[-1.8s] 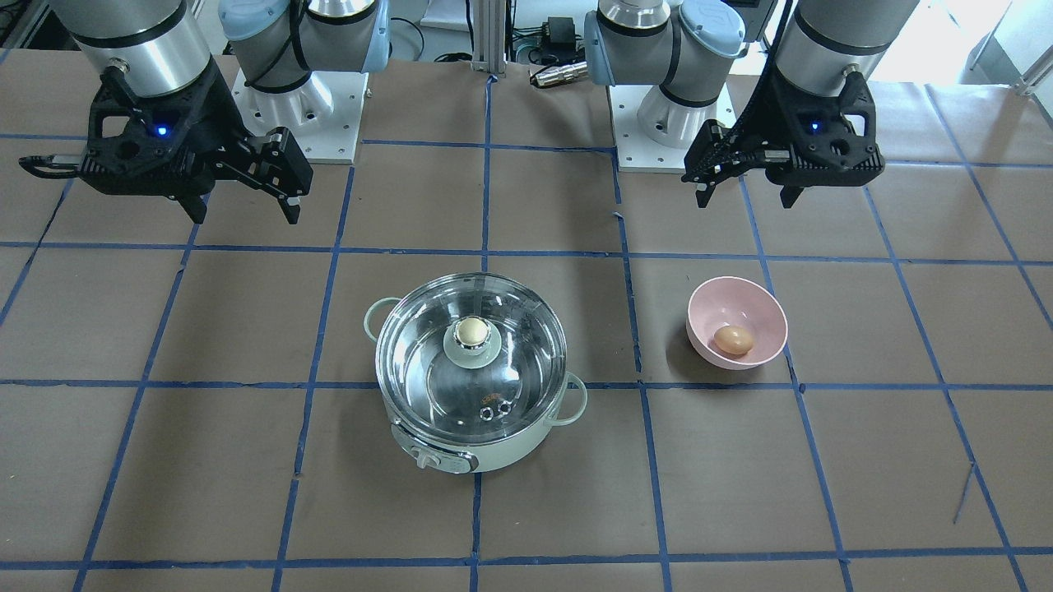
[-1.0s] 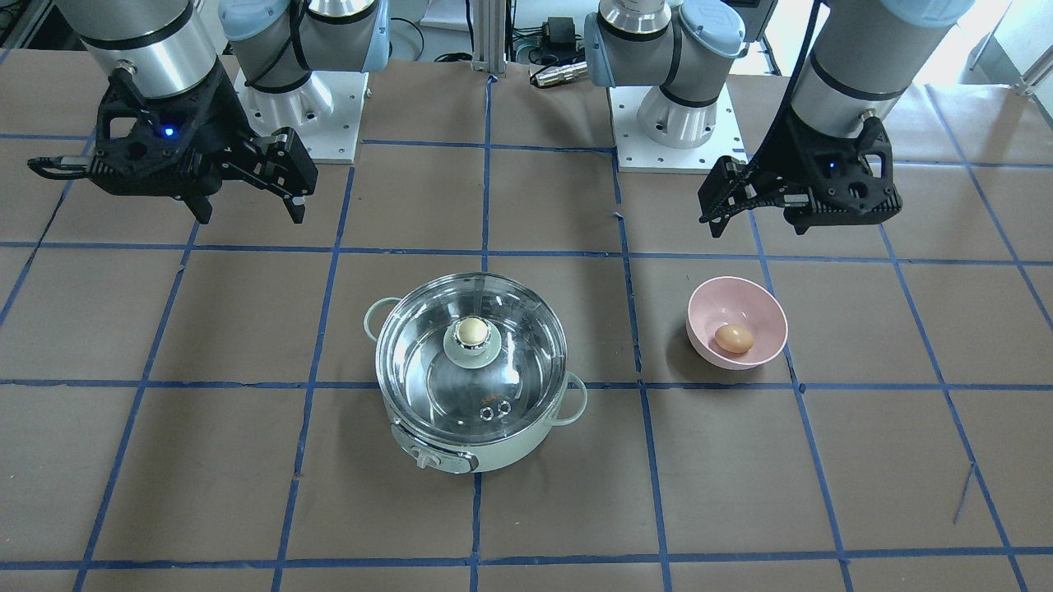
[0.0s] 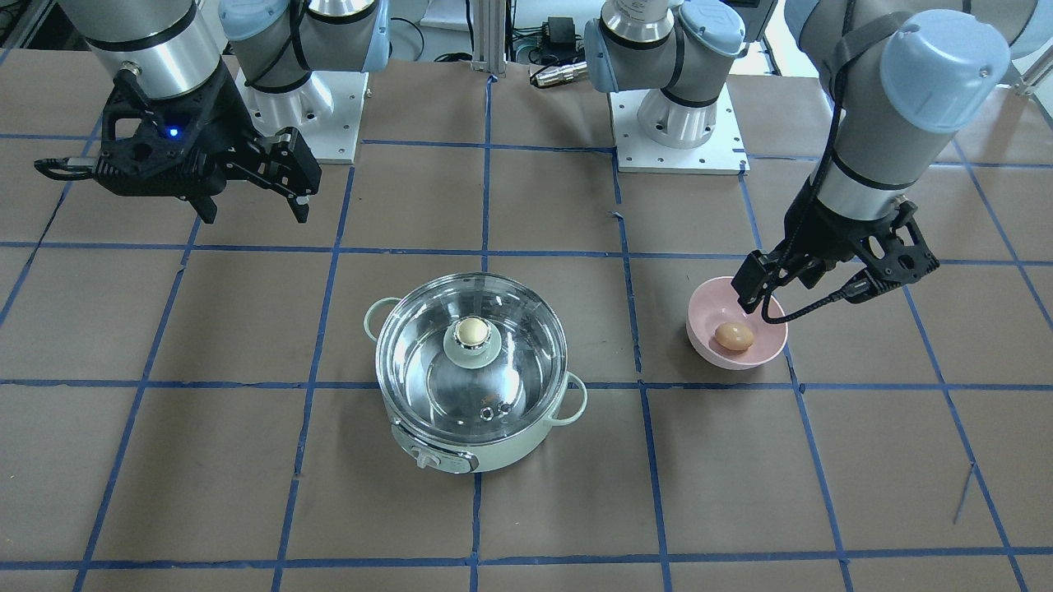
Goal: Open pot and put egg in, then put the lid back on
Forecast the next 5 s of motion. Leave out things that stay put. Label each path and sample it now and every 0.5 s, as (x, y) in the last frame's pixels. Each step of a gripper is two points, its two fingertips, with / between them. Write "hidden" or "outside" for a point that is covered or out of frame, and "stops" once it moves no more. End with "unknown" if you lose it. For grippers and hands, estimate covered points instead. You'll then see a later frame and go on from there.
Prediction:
glass pot lid: (472, 352) (472, 352) (472, 352) (472, 352) (472, 352) (472, 352) (472, 352) (472, 352) (472, 352) (456, 352) (436, 352)
robot's left gripper: (801, 284)/(747, 307) (792, 280)/(760, 317) (764, 287)/(746, 327) (751, 292)/(738, 337) (748, 292)/(742, 340) (741, 293)/(742, 342) (738, 297)/(739, 346) (739, 305)/(741, 354) stops
robot's right gripper: (304, 219)/(219, 218) (304, 218)/(219, 217) (308, 220)/(222, 218) (378, 237)/(293, 235) (483, 271)/(403, 272) (504, 310)/(431, 309) (504, 326)/(433, 323) (508, 335)/(438, 333) (506, 334)/(440, 331) (495, 337)/(456, 335) (487, 340)/(448, 337)

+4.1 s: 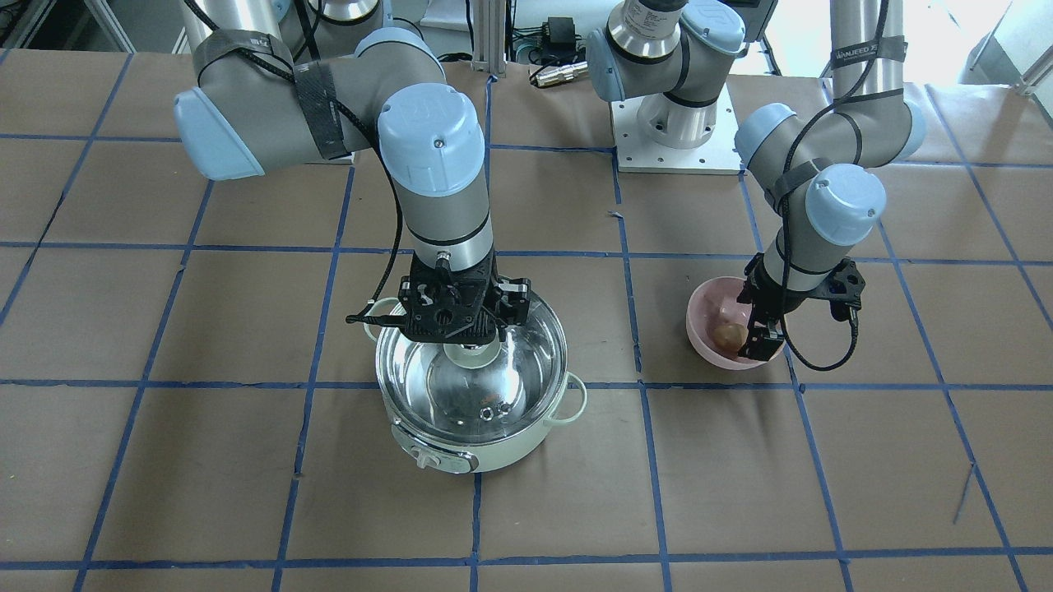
glass pot lid: (472, 352) (452, 352) (432, 352) (398, 345) (324, 319) (249, 293) (211, 281) stops
brown egg: (730, 335) (730, 335) (730, 335) (731, 335) (731, 335) (732, 335) (737, 338) (743, 339) (724, 336) (664, 339) (599, 359)
robot's left gripper: (742, 305)/(744, 354) (741, 306)/(743, 355) (738, 309)/(740, 355) (736, 317)/(738, 353) (736, 321)/(738, 352) (736, 325)/(738, 351) (740, 328)/(742, 353) (753, 332)/(756, 358) (749, 327)/(750, 354) (668, 326)/(670, 355) (565, 334)/(569, 363)
robot's right gripper: (504, 335)/(444, 332) (495, 337)/(457, 335) (483, 339)/(444, 337) (412, 313)/(368, 310) (312, 271)/(264, 269) (256, 253)/(207, 252) (229, 252)/(181, 253) (228, 252)/(180, 253) (230, 252)/(183, 253) (232, 252)/(184, 253) (239, 252)/(192, 254)

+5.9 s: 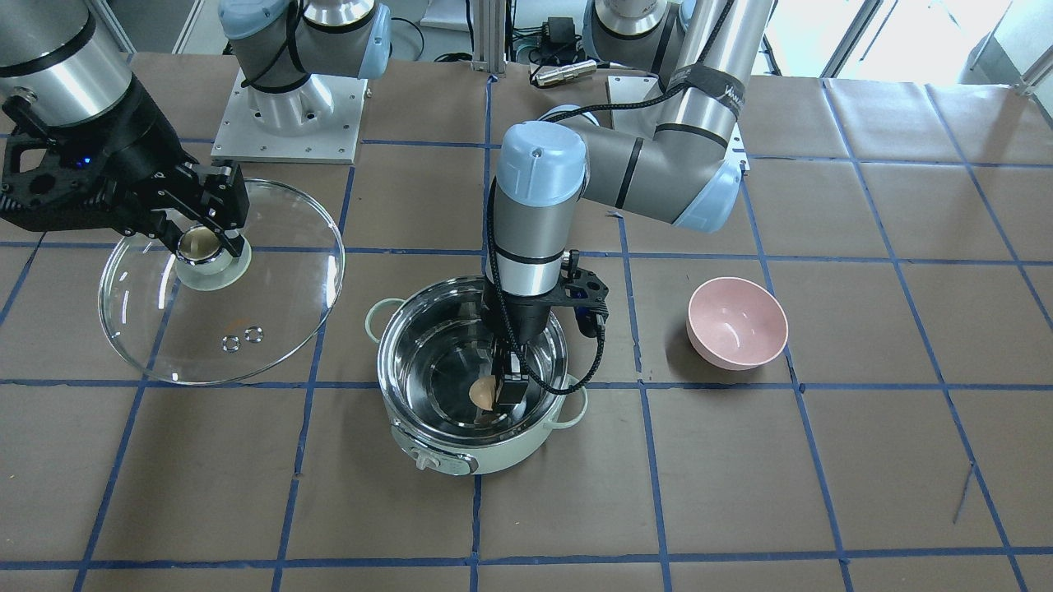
glass pot lid: (220, 281) (220, 281) (230, 279) (244, 276) (259, 273) (344, 299) (434, 327) (451, 337) (468, 347) (480, 354) (479, 354)
brown egg: (487, 393) (481, 405) (486, 412) (498, 415) (509, 419) stops
robot's left gripper: (500, 384)/(502, 411) (493, 401)/(495, 428) (492, 399)/(494, 432) (492, 376)/(494, 424) (541, 327)/(537, 376) (655, 273)/(639, 323) (714, 214)/(672, 253) (788, 190)/(722, 213) (821, 190)/(740, 196) (798, 205)/(717, 204) (782, 195)/(701, 194)
robot's right gripper: (240, 252)/(193, 254) (240, 252)/(192, 254) (239, 252)/(192, 254) (245, 249)/(198, 251) (273, 244)/(227, 245) (353, 262)/(309, 264) (454, 297)/(412, 300) (497, 324)/(457, 326) (502, 330)/(463, 332) stops

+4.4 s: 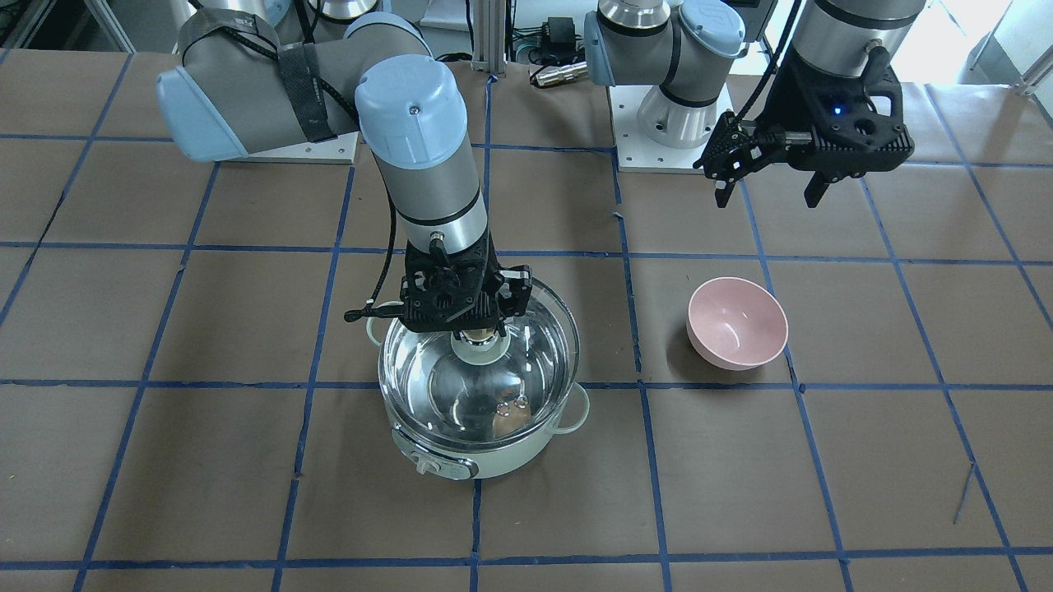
robot's left gripper: (804, 203)/(723, 203) (780, 200)/(700, 197) (782, 197)/(702, 195) (782, 190)/(701, 188) (777, 190)/(696, 188) (763, 193)/(685, 190) stops
robot's right gripper: (500, 331)/(462, 333) (499, 331)/(461, 334) (499, 334)/(461, 337) (496, 335)/(459, 339) (493, 336)/(456, 340) (493, 336)/(455, 340) (495, 336)/(451, 340) (459, 337)/(405, 340) (382, 311)/(304, 310) (256, 249)/(169, 248) (255, 217)/(169, 217)

